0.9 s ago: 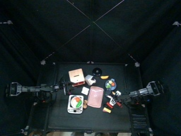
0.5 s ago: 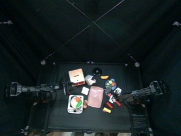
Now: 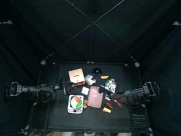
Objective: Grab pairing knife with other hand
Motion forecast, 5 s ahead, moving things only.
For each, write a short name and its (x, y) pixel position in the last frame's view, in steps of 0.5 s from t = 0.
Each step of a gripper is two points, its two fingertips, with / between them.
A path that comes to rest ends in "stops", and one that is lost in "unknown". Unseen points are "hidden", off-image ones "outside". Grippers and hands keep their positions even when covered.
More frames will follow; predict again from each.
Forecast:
robot's right gripper: (108, 91)/(109, 88) (104, 86)/(104, 83) (101, 83)/(101, 80) (101, 83)/(101, 80) (100, 83)/(100, 80) (100, 83)/(100, 80) (101, 83)/(101, 80) (101, 82)/(101, 79) (100, 83)/(100, 80) stops

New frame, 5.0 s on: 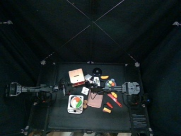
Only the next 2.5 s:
white paring knife: (91, 80) (96, 81) (97, 83) (94, 88) stops
robot's left gripper: (75, 84)/(76, 90) (75, 84)/(76, 90) (77, 86)/(77, 92) (83, 86)/(84, 91) (88, 87)/(89, 91) (90, 88)/(90, 90)
robot's right gripper: (99, 83)/(99, 80) (101, 84)/(102, 81) (102, 85)/(103, 83) (98, 91)/(99, 88) stops

